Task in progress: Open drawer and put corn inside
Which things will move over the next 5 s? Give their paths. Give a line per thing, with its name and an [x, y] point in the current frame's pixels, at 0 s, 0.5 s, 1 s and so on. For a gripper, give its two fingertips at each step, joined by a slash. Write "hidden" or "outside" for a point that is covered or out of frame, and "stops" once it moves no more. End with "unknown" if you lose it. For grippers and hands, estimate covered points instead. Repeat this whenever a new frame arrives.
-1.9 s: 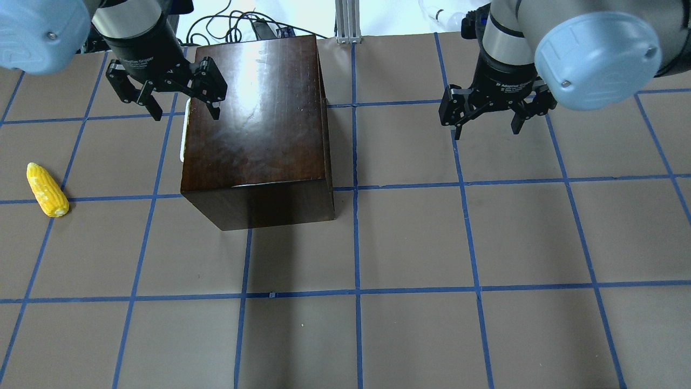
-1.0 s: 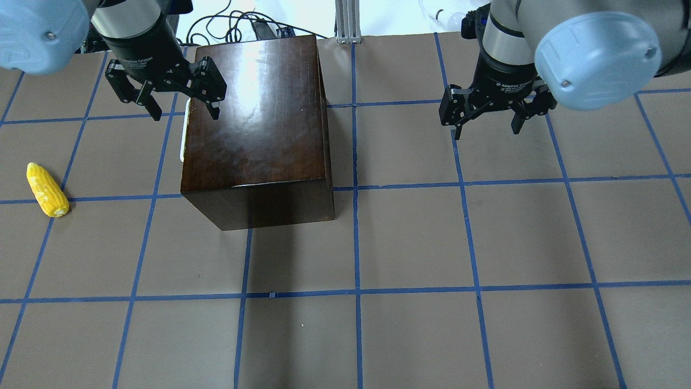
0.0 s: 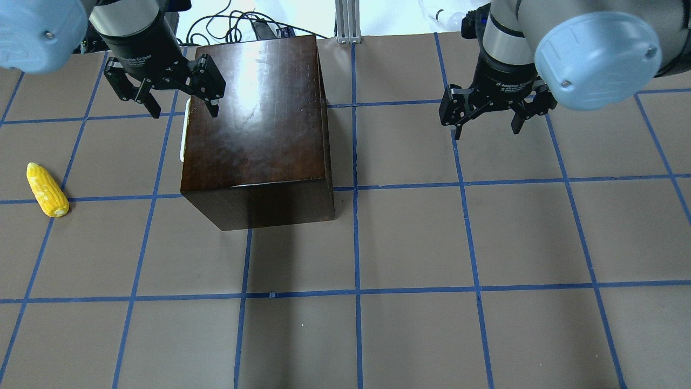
robot's left gripper: [161, 115]/[214, 114] [150, 108]/[203, 106] [110, 104]/[163, 96] [69, 100]/[116, 93] [94, 117]/[131, 113] [129, 125]/[160, 122] [149, 130]/[177, 125] [161, 132]/[187, 126] [170, 134]/[195, 129] stops

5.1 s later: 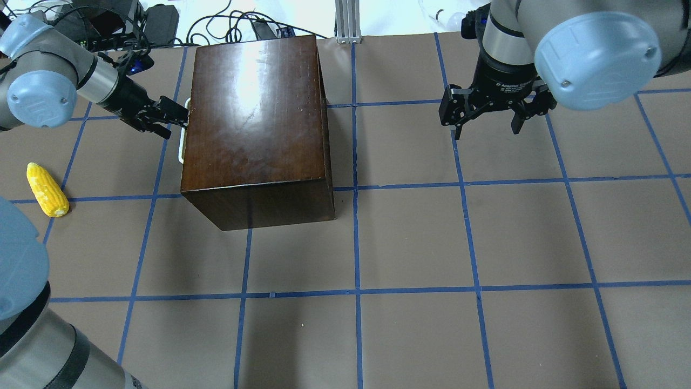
wooden drawer with white handle: [252, 133] [249, 133] [247, 133] [244, 133] [239, 134] [234, 134] [226, 135] [219, 135] [216, 135] [208, 136] [200, 137]
robot's left gripper: [171, 136]/[196, 131] [169, 135]/[193, 130] [165, 129]/[189, 126] [160, 127]/[184, 125] [155, 126]/[179, 125] [152, 122]/[175, 122] [146, 120]/[169, 121] [137, 122]/[160, 124] [130, 123]/[153, 126] [126, 123]/[148, 128] [116, 123]/[138, 128]

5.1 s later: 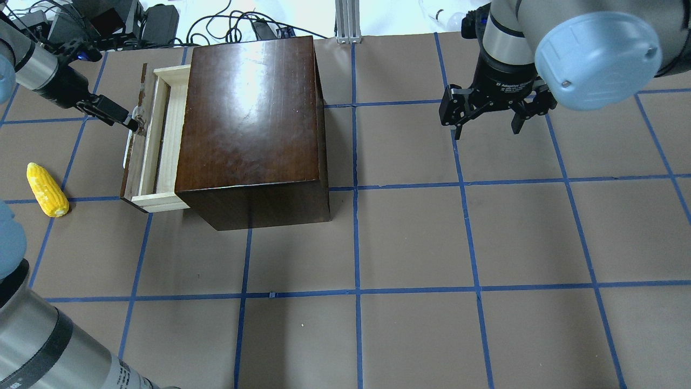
yellow corn cob: [48, 190] [48, 190] [48, 190] [48, 190] [48, 190] [48, 190] [48, 190] [47, 191] [46, 193] [45, 166] [45, 129]
robot's left gripper: [115, 123]/[137, 128] [107, 123]/[128, 129] [74, 117]/[101, 117] [27, 134]/[64, 127] [15, 159]/[56, 146] [16, 184]/[54, 168] [22, 194]/[60, 178] [21, 202]/[59, 185] [29, 203]/[61, 189] [40, 195]/[51, 191] [30, 160]/[40, 157]

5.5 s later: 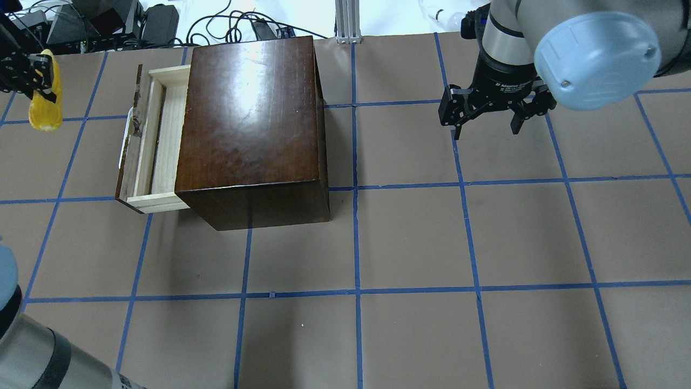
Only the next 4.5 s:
yellow corn cob: [45, 93] [91, 94] [134, 96] [143, 104] [153, 113] [163, 123] [170, 132] stops
robot's left gripper: [41, 102]/[52, 101] [92, 88]/[103, 87] [130, 104]/[140, 104] [144, 121]/[154, 120] [156, 128]/[165, 127] [151, 126]/[174, 124] [129, 105]/[169, 103] [115, 78]/[160, 75] [152, 82]/[200, 81] [182, 114]/[232, 114]

